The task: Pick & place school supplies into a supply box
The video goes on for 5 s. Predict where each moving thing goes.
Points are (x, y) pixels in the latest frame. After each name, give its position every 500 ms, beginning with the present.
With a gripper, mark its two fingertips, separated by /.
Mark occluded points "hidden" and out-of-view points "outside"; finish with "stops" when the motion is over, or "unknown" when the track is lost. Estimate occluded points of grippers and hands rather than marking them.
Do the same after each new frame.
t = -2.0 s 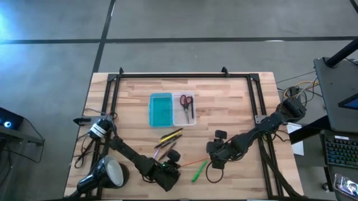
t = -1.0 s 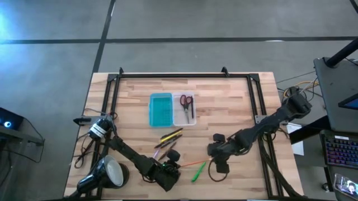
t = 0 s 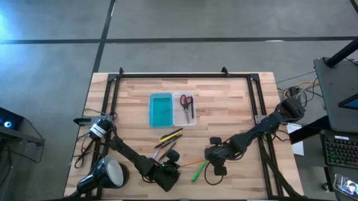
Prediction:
orange pencil: (195, 162) (194, 162) (204, 158) (195, 118) (187, 111) (183, 111) stops
green pen: (199, 171) (199, 171) (199, 171) (199, 171) (199, 171) (199, 171) (199, 171) (199, 171) (199, 171) (195, 158) (187, 114)
robot's left gripper: (180, 166)/(180, 166) (180, 165)/(180, 165) (178, 153)/(178, 153) (162, 139)/(162, 139) (165, 140)/(165, 140) (165, 140)/(165, 140) (162, 143)/(162, 143) (161, 144)/(161, 144) (160, 146)/(160, 146) (160, 148)/(160, 148) (157, 149)/(157, 149)
robot's right gripper: (210, 162)/(209, 158) (209, 160)/(209, 159) (206, 152)/(206, 152) (202, 129)/(202, 129) (194, 119)/(194, 119) (191, 118)/(193, 117) (198, 136)/(199, 130) (210, 167)/(206, 161) (203, 170)/(199, 165) (202, 160)/(202, 160) (191, 113)/(192, 113)

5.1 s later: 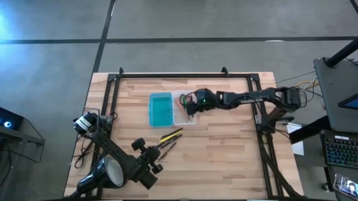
purple pen: hidden (155, 156) (155, 156) (155, 157) (154, 158) (153, 158) (152, 156) (153, 142) (164, 127) (178, 117) (190, 109)
robot's left gripper: (157, 149)/(157, 149) (145, 154)/(145, 154) (148, 151)/(150, 153) (153, 156)/(155, 158) (150, 154)/(153, 155) (152, 154)/(156, 158) (152, 155)/(154, 157) (157, 153)/(158, 153) (180, 110)/(180, 110) (182, 106)/(185, 106) (168, 141)/(170, 143)
robot's right gripper: (187, 109)/(189, 109) (187, 116)/(190, 113) (193, 122)/(197, 118) (193, 122)/(197, 118) (194, 123)/(198, 118) (194, 123)/(198, 118) (194, 123)/(198, 118) (199, 114)/(203, 111) (212, 111)/(216, 109) (211, 116)/(214, 113) (209, 130)/(211, 125)

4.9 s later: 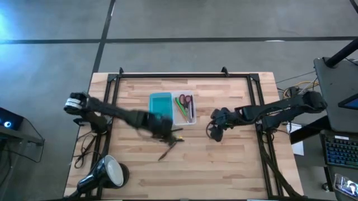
brown-grip pen: (167, 151) (167, 151) (172, 147) (182, 124) (184, 114) (184, 112) (184, 112) (184, 112) hidden (184, 111) (184, 111)
robot's left gripper: (171, 134)/(173, 136) (169, 150)/(172, 152) (169, 151)/(170, 152) (181, 125)/(182, 125) (182, 110)/(185, 111) (160, 120)/(163, 122) (152, 123)/(155, 124) (150, 121)/(153, 123) (150, 120)/(153, 122) (151, 120)/(154, 122) (153, 133)/(154, 137)
robot's right gripper: (209, 129)/(211, 125) (208, 133)/(211, 128) (208, 131)/(210, 127) (210, 122)/(213, 117) (209, 126)/(211, 122) (188, 140)/(188, 134) (178, 137)/(177, 132) (176, 132)/(176, 128) (182, 130)/(182, 130) (180, 112)/(181, 112) (186, 118)/(189, 113)

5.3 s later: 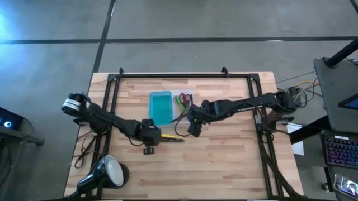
black pen: (163, 138) (167, 141) (180, 103) hidden hidden hidden hidden hidden (182, 107) stops
black pen: (172, 141) (172, 148) (172, 149) (172, 149) (172, 149) (172, 149) (172, 149) (172, 149) (172, 149) (170, 148) (168, 147)
robot's left gripper: (156, 137)/(157, 141) (160, 143)/(160, 143) (175, 112)/(175, 112) (177, 116)/(179, 117) (179, 114)/(181, 116) (182, 116)/(183, 118) (186, 105)/(186, 105) (183, 106)/(186, 107) (178, 121)/(179, 124) (173, 146)/(173, 150) (171, 148)/(171, 149)
robot's right gripper: (192, 123)/(195, 117) (202, 120)/(206, 115) (207, 117)/(212, 113) (207, 118)/(212, 113) (208, 117)/(213, 113) (208, 117)/(213, 113) (209, 115)/(214, 111) (209, 115)/(214, 111) (209, 119)/(213, 113) (210, 119)/(213, 114) (203, 121)/(206, 115)

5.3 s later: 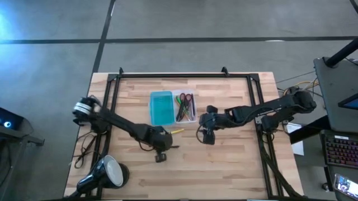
black pen: (167, 147) (183, 109) (189, 110) stops
yellow pen: (172, 133) (172, 133) (172, 133) (172, 133) (172, 133) (172, 133) (175, 133) (178, 130) (179, 121) (180, 113) (180, 111)
robot's left gripper: (167, 147)/(167, 148) (182, 106)/(182, 106) (179, 103)/(182, 105) (151, 106)/(154, 109) (146, 104)/(149, 106) (143, 106)/(146, 109) (142, 105)/(145, 107) (142, 104)/(145, 107) (134, 112)/(137, 114) (139, 117)/(142, 118) (141, 116)/(144, 116)
robot's right gripper: (198, 130)/(199, 123) (198, 118)/(202, 113) (202, 120)/(205, 114) (186, 141)/(185, 135) (176, 143)/(174, 136) (176, 136)/(175, 130) (179, 137)/(179, 135) (189, 119)/(189, 119) (188, 111)/(192, 110) (198, 108)/(202, 105) (204, 110)/(205, 107)

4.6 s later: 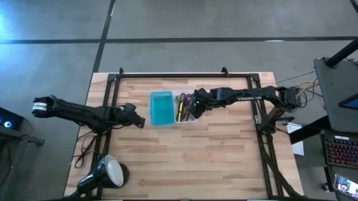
orange pencil: (183, 109) (183, 109) (183, 109) (183, 109) (183, 109) (187, 108) (196, 106) stops
green pen: (182, 105) (182, 105) (182, 105) (182, 105) (182, 105) (186, 104) (194, 102) stops
purple pen: (191, 107) (191, 107) (191, 107) (191, 107) (192, 107) (194, 107) hidden (204, 105) stops
brown-grip pen: (185, 111) (185, 111) (185, 111) (185, 111) (186, 110) (190, 110) (198, 108) stops
black pen: (181, 110) (181, 110) (181, 110) (181, 110) (181, 110) (185, 109) (193, 107) stops
black pen: (182, 107) (182, 107) (182, 107) (182, 107) (183, 107) (187, 106) (195, 104) stops
black pen: (190, 110) (190, 110) (190, 110) (190, 110) (190, 110) (193, 109) (200, 107) stops
yellow pen: (180, 111) (180, 111) (180, 111) (180, 111) (181, 111) (184, 110) (191, 108) stops
clear supply box with teal lid: (173, 107) (173, 107) (173, 107) (173, 107) (174, 107) (178, 106) (187, 104) (187, 104) (187, 104) (188, 103) (189, 102)
red-handled scissors: (186, 106) (186, 106) (186, 106) (186, 106) (187, 105) (191, 104) (199, 103) stops
slim black pen: hidden hidden (194, 105) (194, 105) (194, 105) (195, 104) hidden (206, 103) stops
robot's left gripper: (140, 117)/(143, 119) (138, 116)/(141, 115) (142, 115)/(144, 112) (146, 113)/(146, 113) (152, 109)/(152, 109) (156, 104)/(156, 104) (165, 92)/(165, 92) (155, 101)/(155, 101) (162, 102)/(162, 102) (167, 96)/(167, 96) (170, 90)/(171, 90)
robot's right gripper: (199, 107)/(202, 105) (206, 108)/(208, 106) (204, 104)/(205, 103) (203, 105)/(203, 104) (198, 108)/(198, 107) (197, 109)/(197, 109) (198, 109)/(198, 109) (207, 100)/(207, 100) (210, 103)/(210, 103) stops

